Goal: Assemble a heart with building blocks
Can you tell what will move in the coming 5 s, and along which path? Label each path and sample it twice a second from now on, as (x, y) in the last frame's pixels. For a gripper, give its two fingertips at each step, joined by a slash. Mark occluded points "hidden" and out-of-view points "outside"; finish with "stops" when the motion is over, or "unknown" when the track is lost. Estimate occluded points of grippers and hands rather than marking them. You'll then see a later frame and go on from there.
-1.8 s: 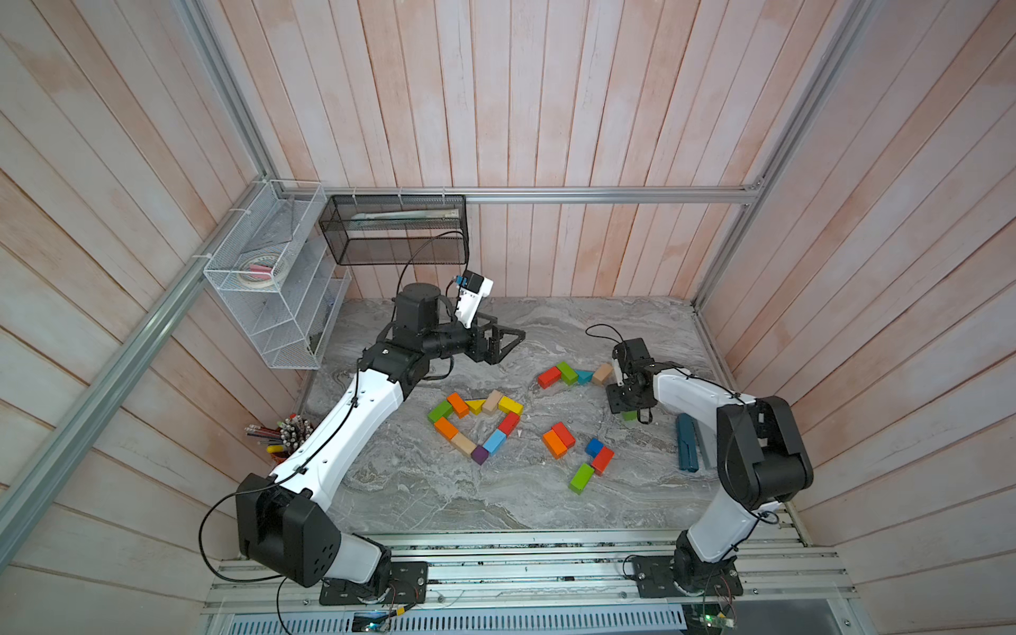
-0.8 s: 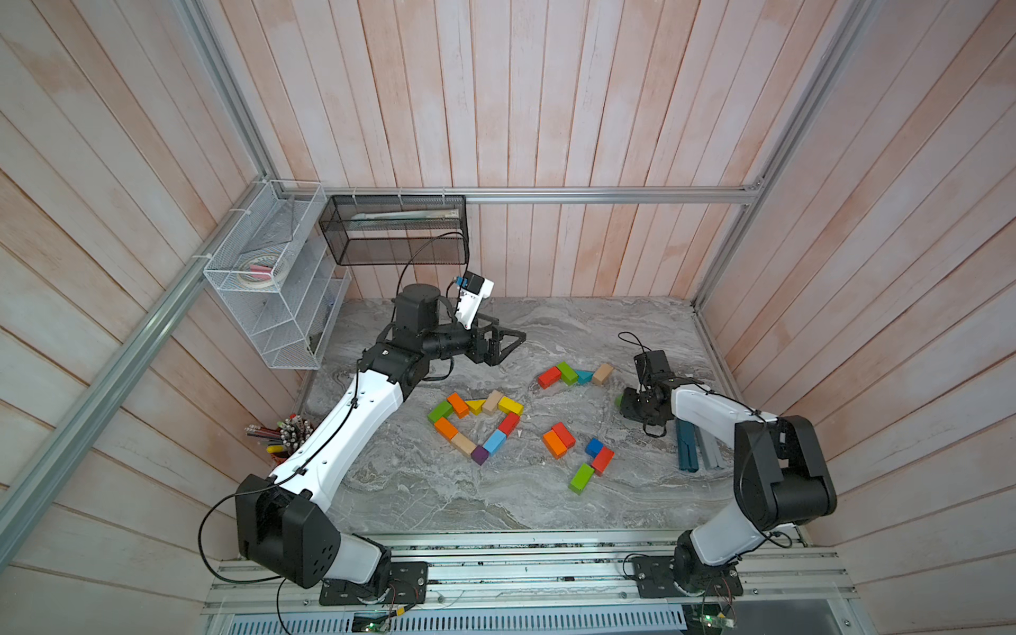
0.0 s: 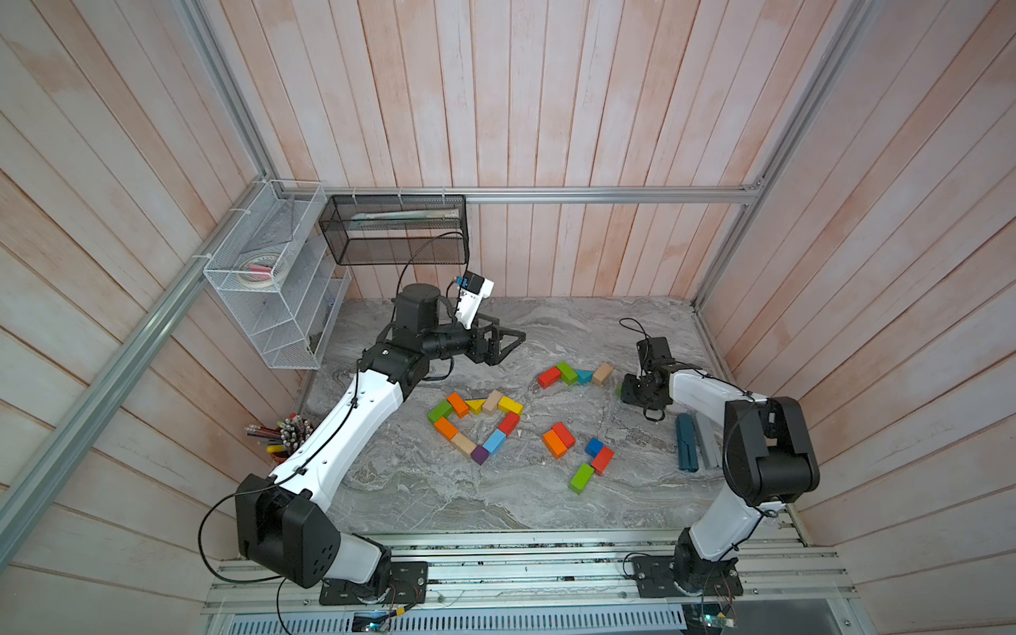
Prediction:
robot's right gripper: (625, 396)/(639, 400) (620, 389)/(634, 392) (618, 386)/(630, 389) (616, 384)/(629, 388) (609, 390)/(627, 394) (558, 422)/(577, 417) (562, 436)/(581, 428) (563, 434)/(573, 429) (560, 413)/(569, 407) (554, 396)/(562, 391) (551, 394)/(560, 388)

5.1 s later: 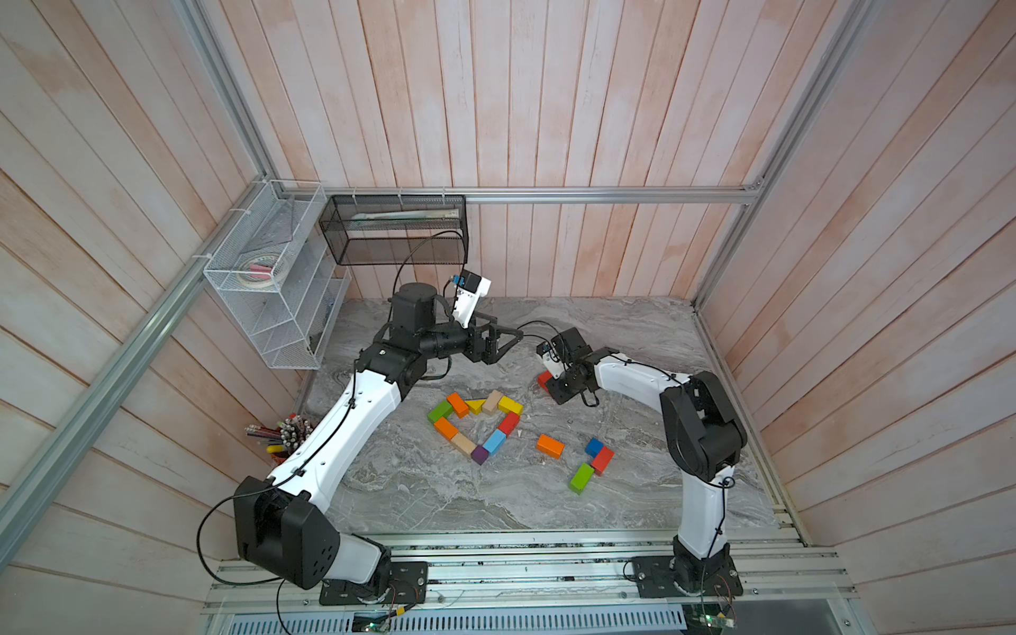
orange rectangular block: (549, 446) (549, 446) (549, 446) (549, 446) (549, 446) (552, 446) hidden hidden hidden hidden (605, 399)
robot's left gripper: (497, 321)/(521, 335) (498, 325)/(523, 339) (504, 392)/(536, 392) (522, 446)/(555, 434) (537, 452)/(566, 439) (550, 446)/(568, 440) (565, 436)/(578, 436) (577, 425)/(589, 427) (593, 409)/(603, 414) (589, 409)/(606, 420) (586, 413)/(599, 421)
robot's right gripper: (551, 394)/(559, 388) (549, 395)/(565, 386) (571, 413)/(590, 405) (608, 431)/(629, 423) (617, 445)/(639, 436) (616, 445)/(638, 437) (616, 446)/(638, 437) (625, 439)/(648, 434) (641, 434)/(663, 433) stops

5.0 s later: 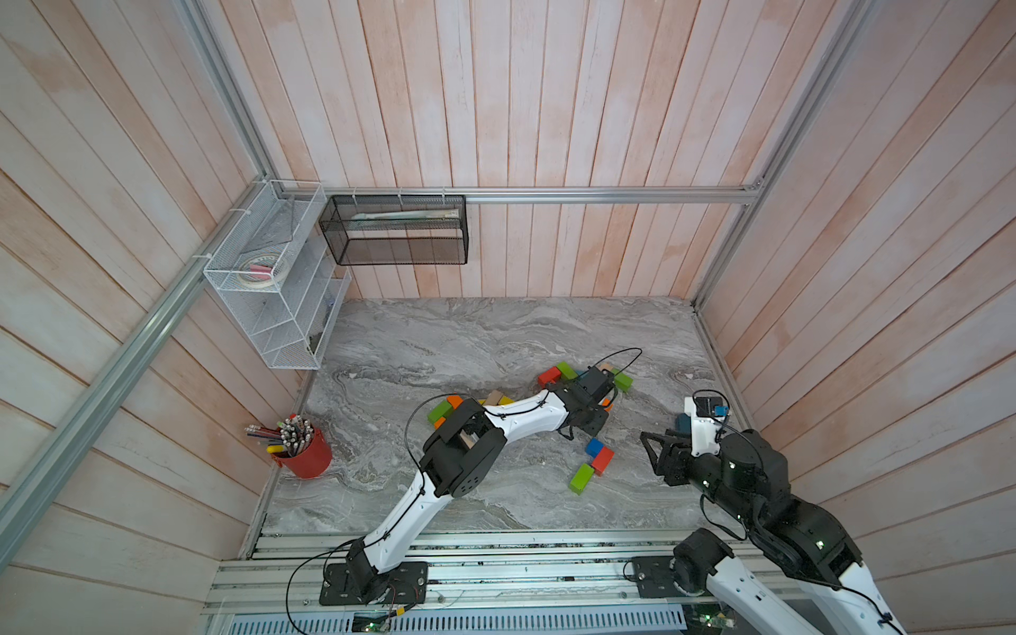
robot's left gripper: (586, 413)/(599, 421) (593, 414)/(603, 421) (603, 409)/(612, 415) (604, 404)/(614, 410) (604, 402)/(614, 407) (604, 400)/(615, 406) (604, 399)/(616, 406) (604, 399)/(614, 404) (603, 398)/(615, 405) (600, 397)/(618, 406) (594, 404)/(611, 412)

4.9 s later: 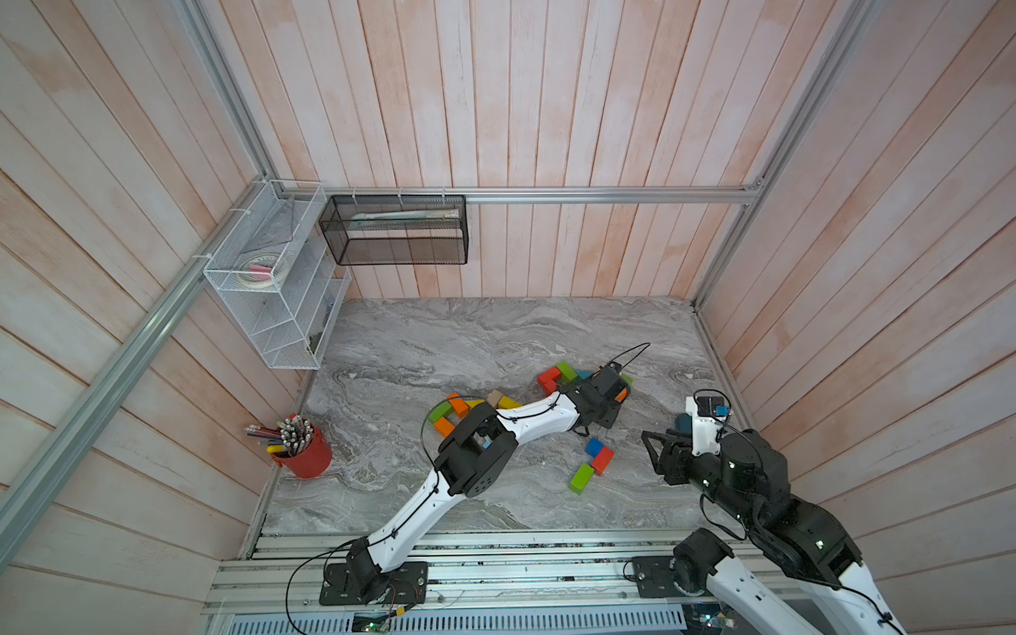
robot's left gripper: (596, 402)/(613, 410) (591, 387)/(610, 396) (540, 357)/(560, 365) (508, 352)/(527, 362) (507, 351)/(526, 361) (507, 350)/(526, 361) (509, 352)/(529, 364) stops
robot's right gripper: (643, 433)/(665, 432) (626, 410)/(645, 413) (634, 393)/(650, 404) (618, 395)/(634, 408) (611, 383)/(626, 395) (610, 379)/(625, 390) (592, 392)/(611, 399) (583, 448)/(608, 455) (595, 457)/(621, 464) (607, 467)/(623, 472) (611, 450)/(623, 451)

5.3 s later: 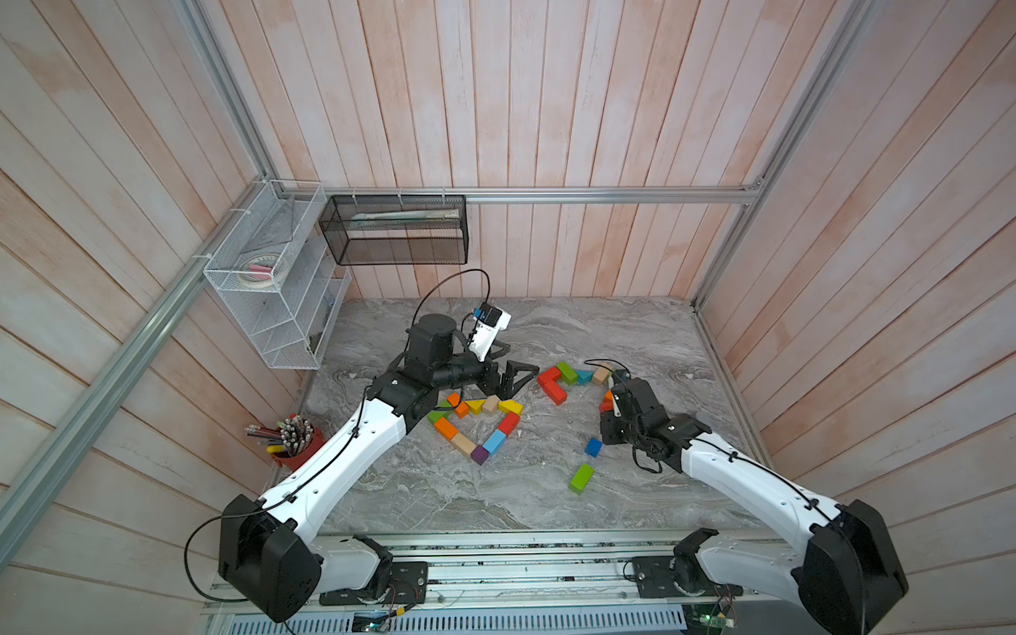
red rectangular block: (608, 408) (593, 408) (578, 408) stops
green rectangular block: (581, 476) (581, 476) (581, 476) (581, 476) (581, 476) (581, 476) (581, 476) (581, 476) hidden hidden (602, 448)
robot's left gripper: (510, 348)/(537, 371) (517, 354)/(539, 382) (518, 355)/(539, 384) (518, 355)/(539, 384) (518, 355)/(539, 384) (527, 364)/(551, 392) (522, 412)/(554, 427) (544, 467)/(575, 480) (569, 470)/(593, 484) (573, 473)/(583, 480) (586, 439)/(596, 447)
robot's right gripper: (603, 420)/(615, 419) (578, 410)/(588, 406) (572, 417)/(580, 412) (569, 415)/(578, 410) (567, 415)/(578, 407) (563, 412)/(586, 401) (575, 436)/(599, 430) (606, 476)/(628, 469) (613, 489)/(634, 481) (616, 490)/(636, 481) (649, 466)/(670, 458)

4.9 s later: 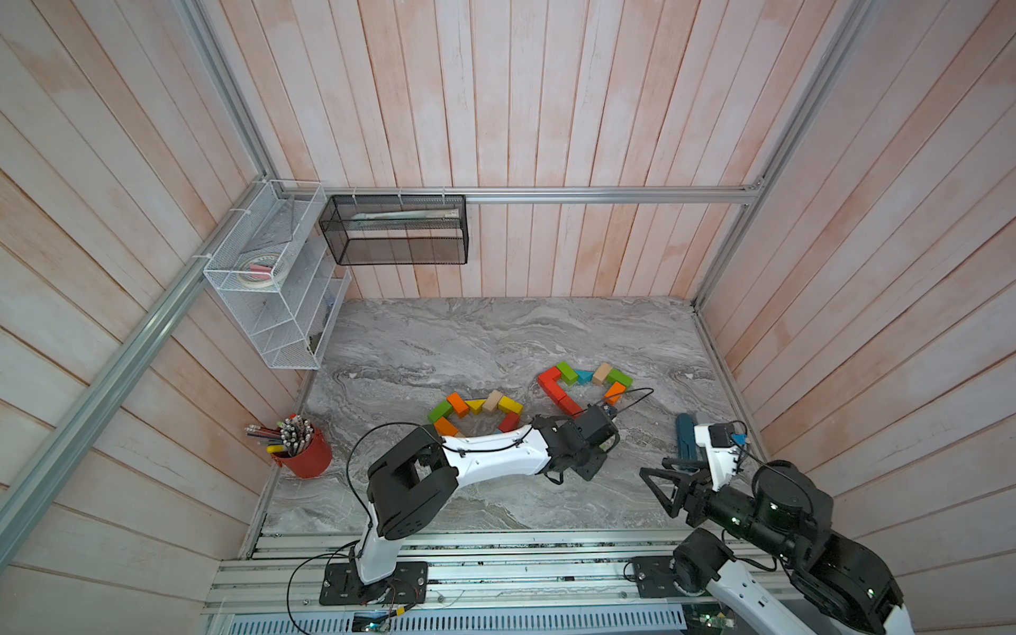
green rectangular block: (602, 448) hidden hidden hidden hidden hidden hidden (602, 411) stops
robot's left gripper: (584, 449)/(594, 457) (596, 417)/(606, 425) (595, 415)/(604, 424) (596, 407)/(604, 415) (598, 408)/(607, 415) (595, 408)/(607, 418) (592, 402)/(608, 413) (564, 344)/(584, 350) (525, 352)/(544, 353) (533, 354)/(551, 355) (537, 360)/(554, 360)
robot's right gripper: (641, 469)/(662, 462) (655, 460)/(676, 455) (653, 457)/(674, 452) (652, 456)/(673, 451) (652, 456)/(673, 451) (650, 457)/(672, 452) (642, 450)/(662, 447) (611, 435)/(631, 436) (590, 449)/(607, 450) (591, 454)/(604, 454) (590, 451)/(599, 452)

